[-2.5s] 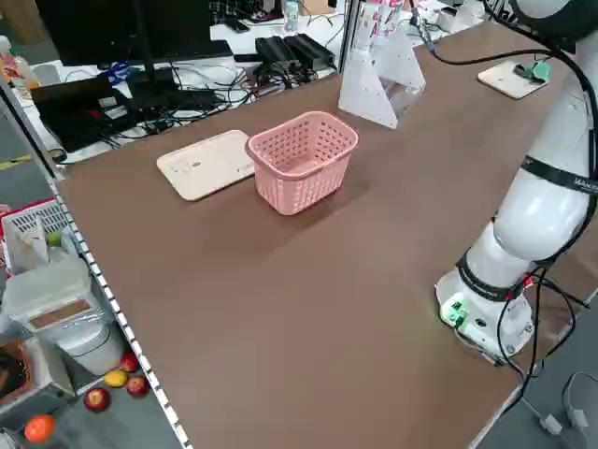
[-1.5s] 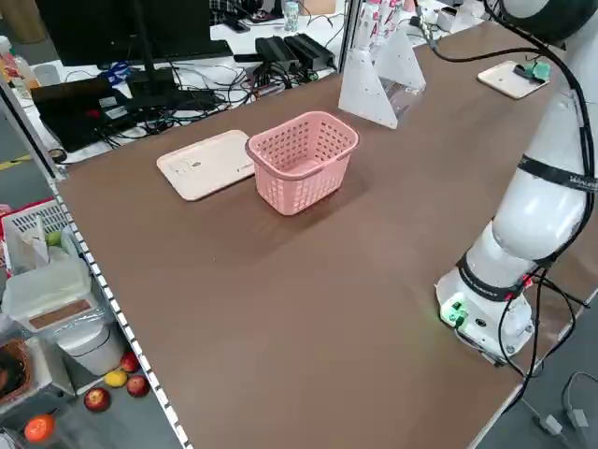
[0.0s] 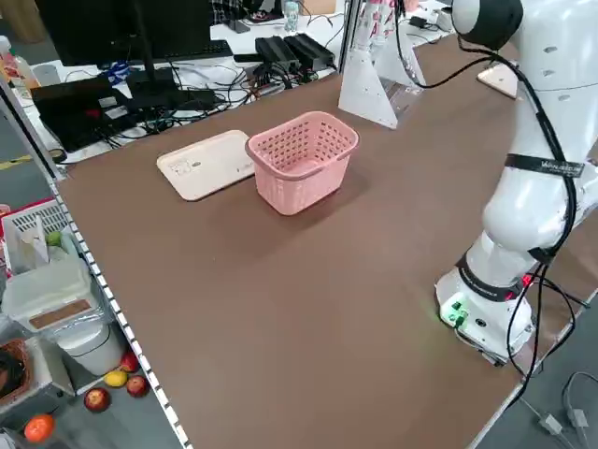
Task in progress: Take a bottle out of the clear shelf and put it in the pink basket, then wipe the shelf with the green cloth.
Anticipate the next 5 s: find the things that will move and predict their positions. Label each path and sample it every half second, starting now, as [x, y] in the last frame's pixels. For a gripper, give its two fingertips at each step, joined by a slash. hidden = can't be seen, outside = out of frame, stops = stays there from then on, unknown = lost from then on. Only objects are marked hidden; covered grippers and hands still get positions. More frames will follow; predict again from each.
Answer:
white bottle with pink cap: [367, 21] [367, 21] [367, 21] [367, 21] [367, 21] [367, 21] [367, 21] [364, 18] [360, 15] [353, 16] [330, 32]
robot's left gripper: outside outside outside outside/[361, 0] outside outside outside outside outside outside outside
robot's right gripper: outside outside outside outside outside [557, 14]/[559, 6] [553, 39]/[554, 31] [551, 49]/[549, 39] [547, 63]/[544, 54] [548, 65]/[545, 57] [547, 69]/[545, 59]

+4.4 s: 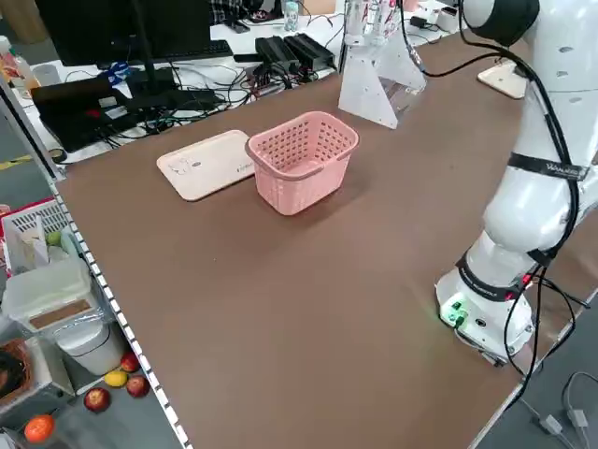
white bottle with pink cap: [357, 12] [335, 29] [313, 46] [305, 63] [308, 82] [309, 101] [306, 123] [303, 141] [300, 151] [300, 156] [301, 160]
green cloth: hidden hidden [534, 72] [534, 72] [534, 72] [533, 72] [526, 66] [510, 43] [486, 25] [465, 26] [444, 31]
robot's left gripper: outside outside [325, 4]/[312, 3] [307, 26]/[291, 26] [317, 44]/[301, 45] [319, 65]/[303, 67] [314, 85]/[298, 89] [311, 104]/[296, 108] [309, 114]/[294, 117] [307, 123]/[292, 126] [306, 130]/[292, 134]
robot's right gripper: [548, 64]/[545, 56] [547, 69]/[545, 60] [545, 69]/[544, 60] [543, 71]/[542, 61] [542, 72]/[541, 62] [540, 70]/[540, 68] [533, 63]/[533, 62] [514, 32]/[513, 31] [494, 4]/[493, 3] [463, 10]/[463, 9] [444, 21]/[444, 21]

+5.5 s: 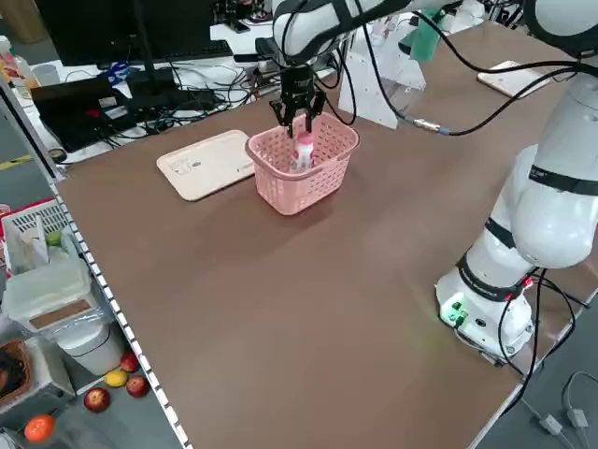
green cloth: [423, 36] [412, 42] [410, 32] [406, 29] [400, 36] [396, 41] [393, 44] stops
robot's left gripper: [307, 131]/[290, 136] [309, 114]/[278, 122] [314, 54]/[282, 61] [334, 22]/[304, 27] [340, 12]/[309, 16] [335, 14]/[304, 18] [338, 14]/[308, 16] [346, 9]/[315, 10] [352, 5]/[321, 8] [355, 5]/[325, 12] [350, 7]/[320, 14]
robot's right gripper: [435, 21]/[435, 21] [422, 33]/[422, 33] [419, 19]/[419, 20] [415, 20]/[415, 20] [409, 28]/[409, 28] [406, 37]/[406, 38] [404, 42]/[404, 42] [398, 40]/[398, 41] [394, 42]/[394, 42] [394, 38]/[394, 38] [396, 37]/[395, 38]

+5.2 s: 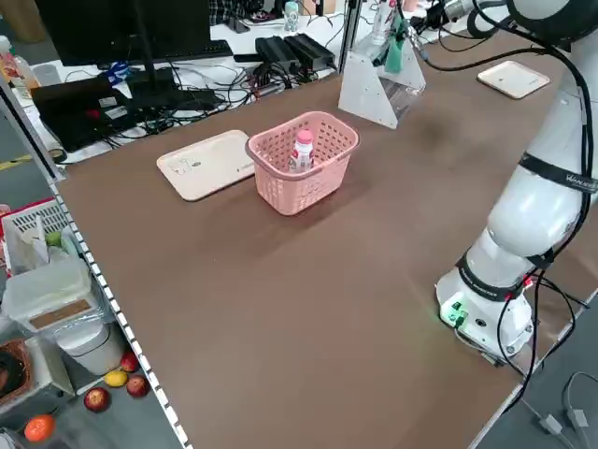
green cloth: [392, 45] [393, 45] [392, 47] [389, 50] [389, 50] [391, 46] [391, 47] [389, 50] [387, 52] [394, 43] [407, 50]
robot's left gripper: [350, 6]/[320, 13] [350, 6]/[319, 13] [349, 5]/[319, 11] [347, 5]/[317, 11] [343, 4]/[313, 10] [340, 7]/[310, 12] [342, 1]/[311, 4] stops
robot's right gripper: [397, 38]/[397, 38] [399, 38]/[399, 38] [396, 46]/[396, 47] [392, 47]/[392, 47] [392, 40]/[392, 41] [397, 40]/[396, 40] [395, 45]/[395, 46] [391, 48]/[391, 48] [391, 46]/[391, 46] [399, 36]/[399, 36] [418, 33]/[418, 34]

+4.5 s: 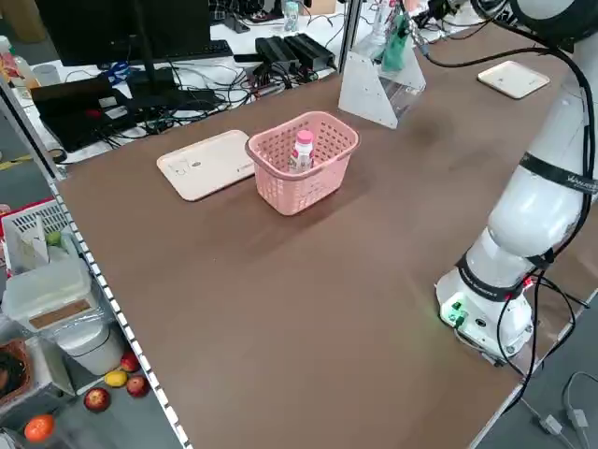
green cloth: [394, 43] [407, 50] [419, 56] [422, 68] [419, 84] [415, 90] [409, 89] [405, 91] [401, 95] [400, 89] [401, 85]
robot's right gripper: [399, 36]/[399, 36] [418, 33]/[418, 34] [434, 51]/[435, 51] [431, 61]/[431, 61] [427, 81]/[427, 82] [418, 75]/[419, 76] [410, 81]/[410, 82] [403, 84]/[403, 85] [395, 88]/[395, 89] [394, 82]/[394, 83] [399, 77]/[399, 78]

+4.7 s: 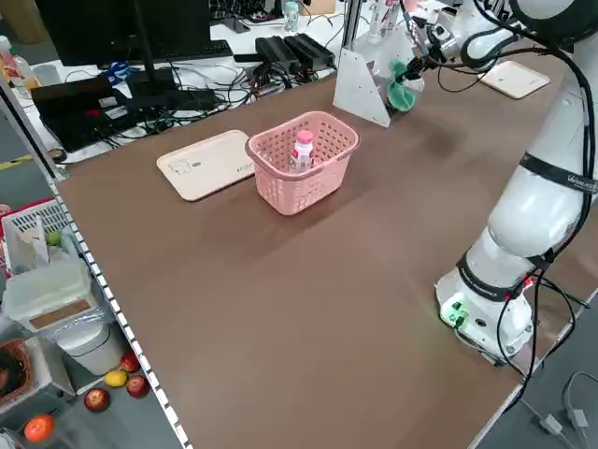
green cloth: [400, 87] [402, 84] [402, 88] [399, 90] [401, 82] [411, 69] [438, 57] [465, 44] [494, 37] [516, 41] [522, 52]
robot's left gripper: outside/[307, 2] outside/[308, 2] outside/[310, 1] [344, 3]/[313, 7] [345, 4]/[314, 8] [345, 4]/[314, 7] [345, 4]/[314, 7] stops
robot's right gripper: [396, 80]/[396, 81] [400, 77]/[400, 77] [399, 82]/[399, 83] [397, 85]/[397, 85] [398, 76]/[397, 77] [407, 59]/[407, 60] [432, 51]/[432, 51] [465, 33]/[465, 33] [498, 21]/[498, 21] [531, 20]/[532, 19] [545, 34]/[546, 33]

